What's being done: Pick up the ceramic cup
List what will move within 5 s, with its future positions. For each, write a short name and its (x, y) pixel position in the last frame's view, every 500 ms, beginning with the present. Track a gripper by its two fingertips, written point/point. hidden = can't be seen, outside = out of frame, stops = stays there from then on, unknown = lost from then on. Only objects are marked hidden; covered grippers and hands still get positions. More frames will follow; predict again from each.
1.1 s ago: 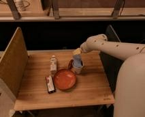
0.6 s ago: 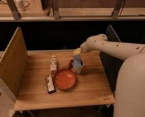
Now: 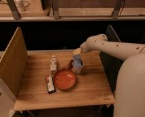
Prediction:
robot's right gripper: (74, 54)/(85, 49) (74, 54)/(85, 49) (74, 54)/(85, 49) (75, 53)/(87, 47) (80, 55)/(93, 49) (79, 59)/(91, 54) (79, 61)/(92, 56) (78, 64)/(91, 60) (77, 66)/(89, 62) (77, 67)/(87, 64) (79, 67)/(82, 66)

